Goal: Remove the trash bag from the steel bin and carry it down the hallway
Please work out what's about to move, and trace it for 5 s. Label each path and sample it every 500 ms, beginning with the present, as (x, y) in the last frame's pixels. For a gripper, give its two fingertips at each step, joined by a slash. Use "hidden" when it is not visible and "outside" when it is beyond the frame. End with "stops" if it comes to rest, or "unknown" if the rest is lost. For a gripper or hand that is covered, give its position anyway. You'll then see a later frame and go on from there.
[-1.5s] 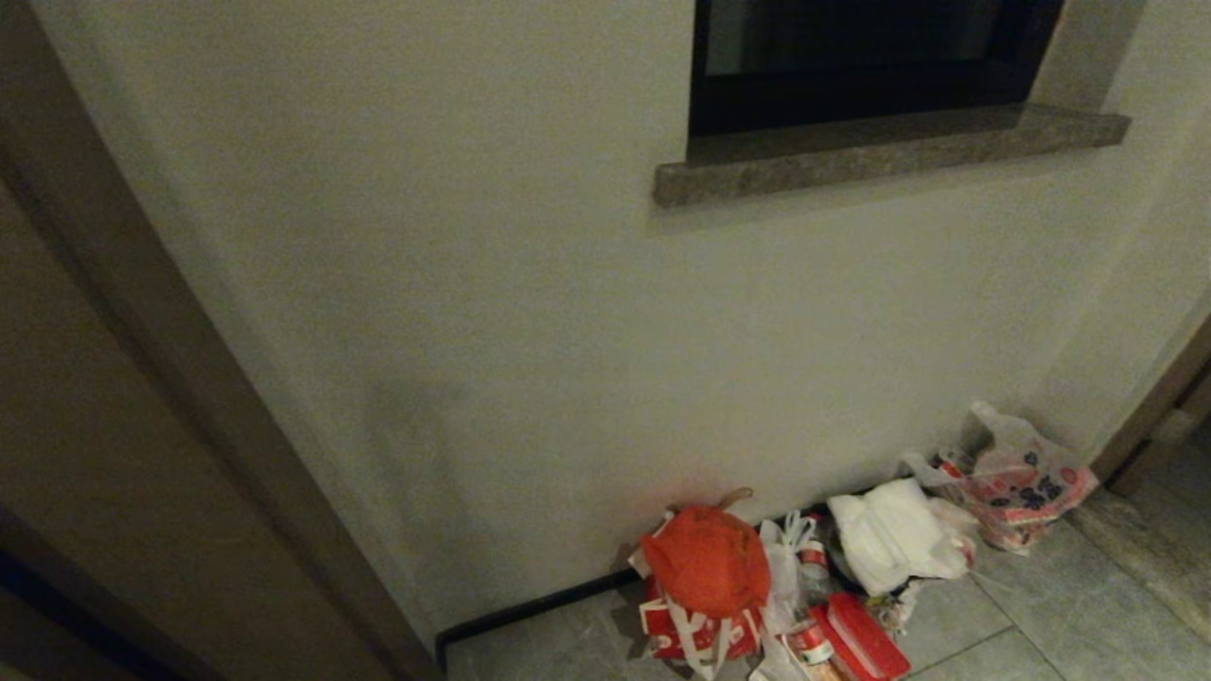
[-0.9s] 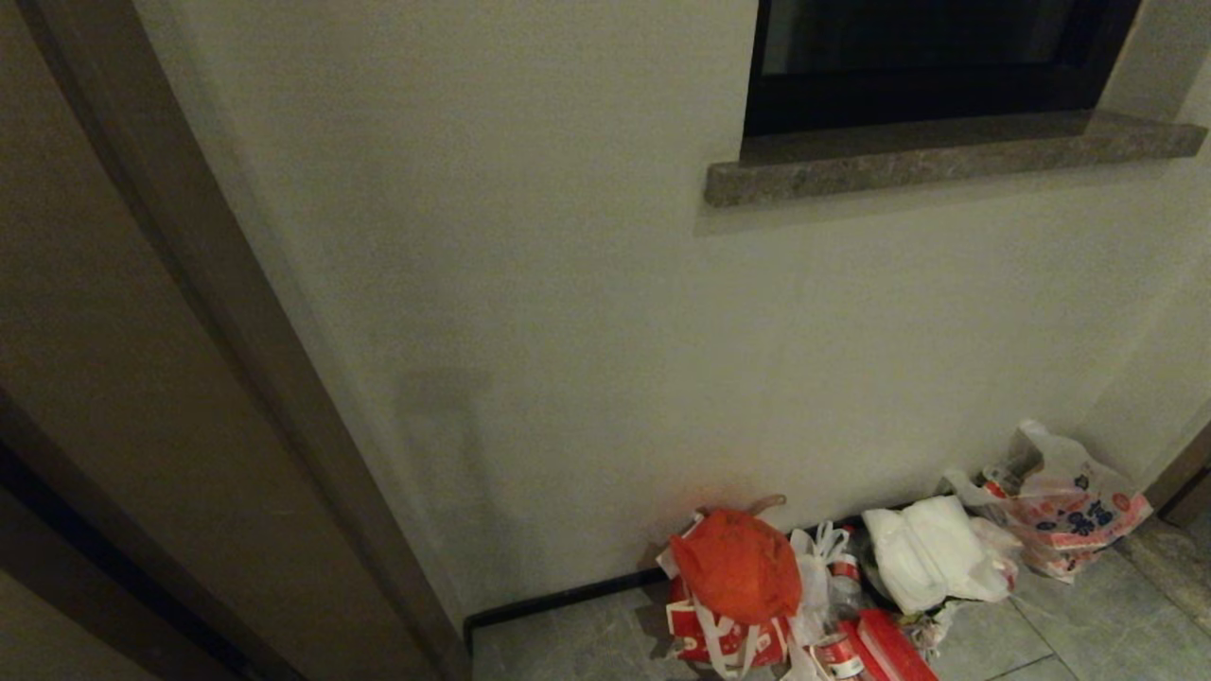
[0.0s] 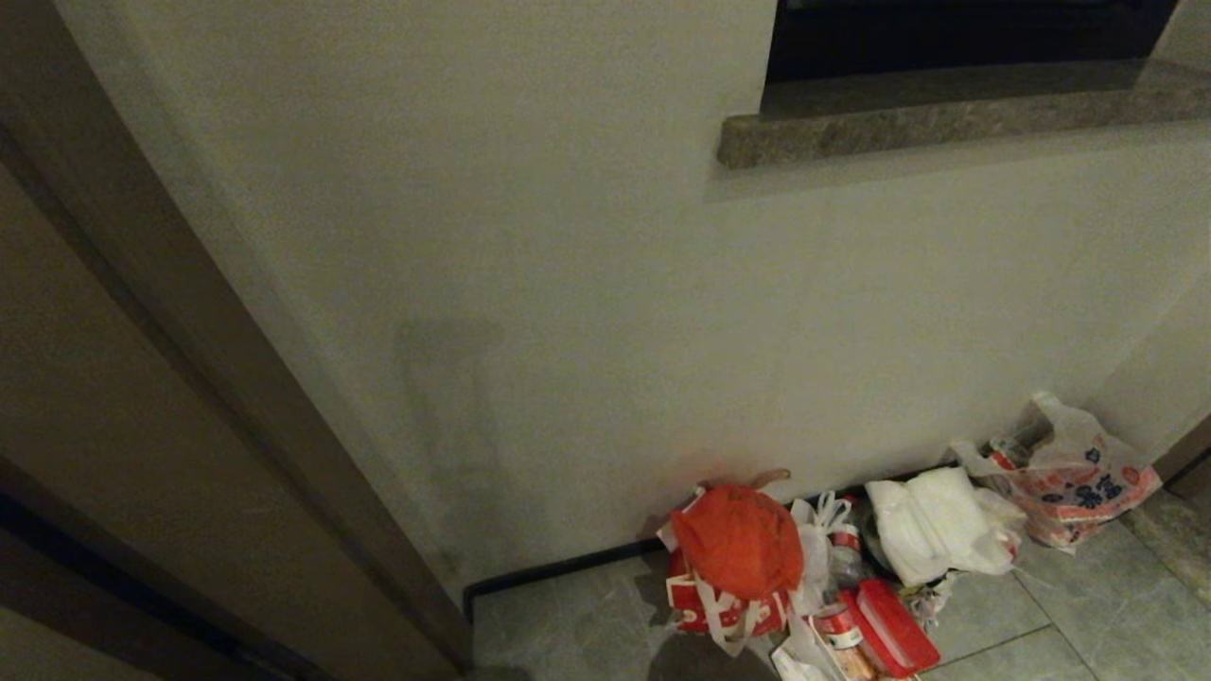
translucent white trash bag with green print: hidden hidden hidden (979, 653) (1024, 611) (982, 538) (878, 514) (825, 575) (796, 629) stops
right gripper: outside outside outside outside outside outside (995, 459)/(1008, 468) (940, 476)/(974, 484) (941, 483)/(999, 487) (961, 484)/(1007, 490) outside

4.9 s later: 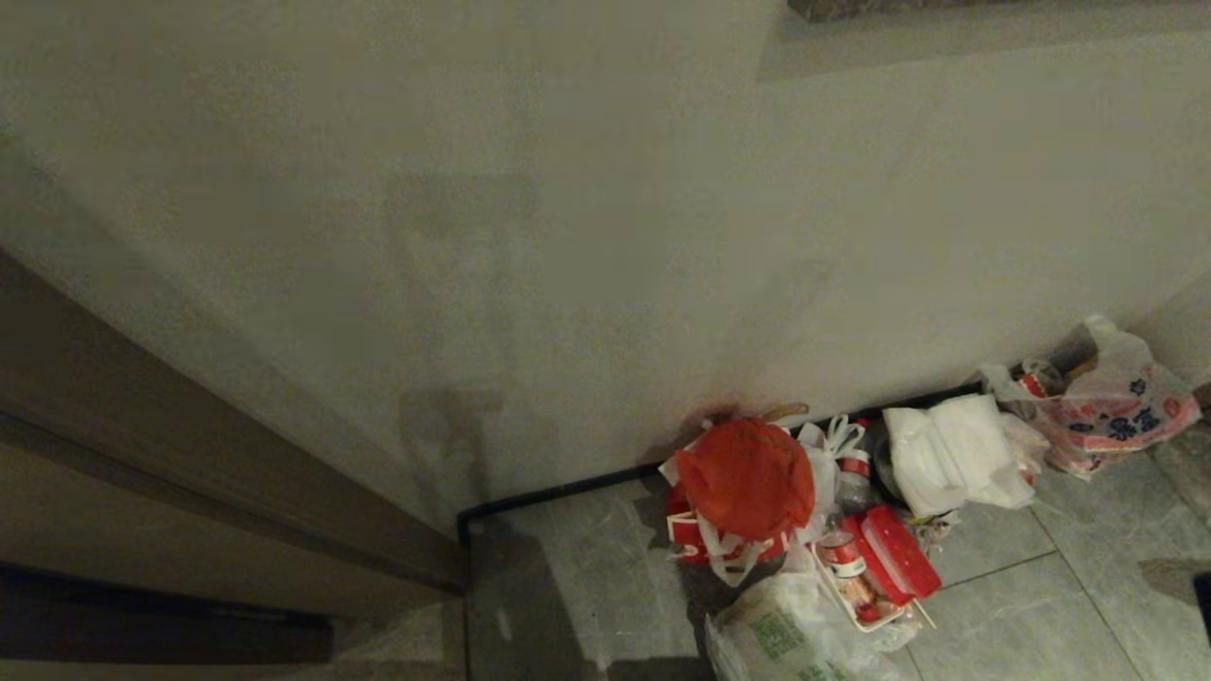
translucent white trash bag with green print: (799, 630) (799, 630) (799, 630) (799, 630) (799, 630) (799, 630) (795, 645) (781, 659) (785, 669) (792, 671) (796, 665)

